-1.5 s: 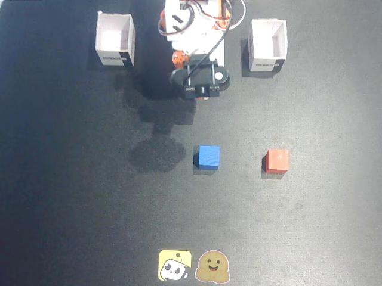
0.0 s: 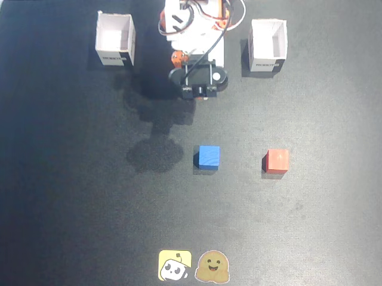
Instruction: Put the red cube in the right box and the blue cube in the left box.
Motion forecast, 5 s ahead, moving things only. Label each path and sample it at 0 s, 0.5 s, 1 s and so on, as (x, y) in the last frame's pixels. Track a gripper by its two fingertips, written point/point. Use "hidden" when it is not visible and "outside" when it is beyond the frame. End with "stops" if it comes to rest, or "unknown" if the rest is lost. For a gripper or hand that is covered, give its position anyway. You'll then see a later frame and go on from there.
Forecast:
red cube: (277, 161) (277, 161) (277, 161) (277, 161) (277, 161) hidden (277, 161) (276, 161) (273, 159) (247, 148) (203, 124)
gripper: (202, 98)/(202, 98) (204, 102)/(204, 102) (225, 124)/(221, 124) (248, 143)/(235, 143) (266, 157)/(248, 158) (285, 161)/(259, 163) (289, 163)/(261, 163) (291, 166)/(264, 166) (288, 165)/(270, 165) (264, 157)/(246, 155) (202, 137)/(184, 132)

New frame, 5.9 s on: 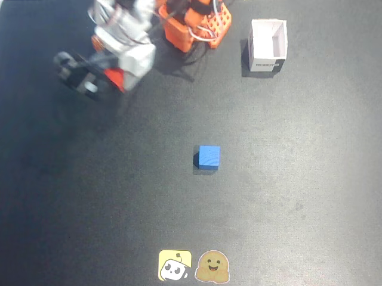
red cube: (116, 76) (102, 45) (101, 21) (108, 28) (115, 35) hidden (116, 36) stops
gripper: (124, 87)/(110, 76) (109, 56)/(100, 41) (103, 33)/(98, 17) (107, 32)/(103, 16) (107, 35)/(103, 24) (122, 70)/(122, 70) (177, 92)/(177, 92) (204, 93)/(204, 93) (212, 129)/(212, 129) (217, 155)/(207, 155) (220, 159)/(195, 158)

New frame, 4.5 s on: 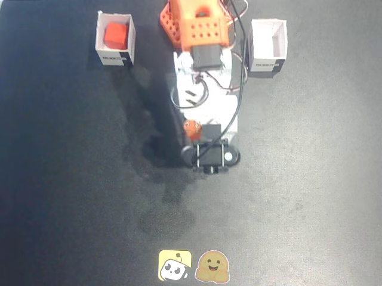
blue cube: hidden (209, 157) (209, 157) (212, 158) (216, 130) (220, 95) (238, 67) (265, 45) (281, 33) (281, 31) (277, 30)
gripper: (217, 155)/(207, 155) (220, 159)/(195, 158) (222, 161)/(195, 159) (224, 167)/(208, 166) (223, 144)/(206, 143) (222, 109)/(205, 109) (247, 71)/(231, 77) (267, 44)/(253, 54) (289, 36)/(279, 48) (290, 32)/(280, 44) (283, 30)/(272, 41)

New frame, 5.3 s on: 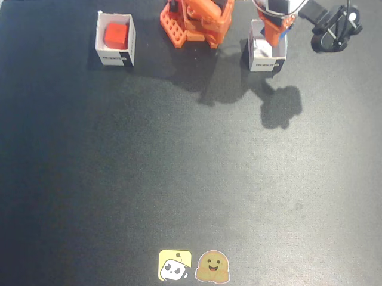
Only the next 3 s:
blue cube: (276, 29) (272, 41) (270, 50) stops
gripper: (285, 30)/(273, 42) (286, 30)/(278, 39) (278, 66)/(278, 66) (212, 105)/(212, 105) (188, 104)/(188, 104) (186, 100)/(186, 100) (184, 98)/(184, 98)

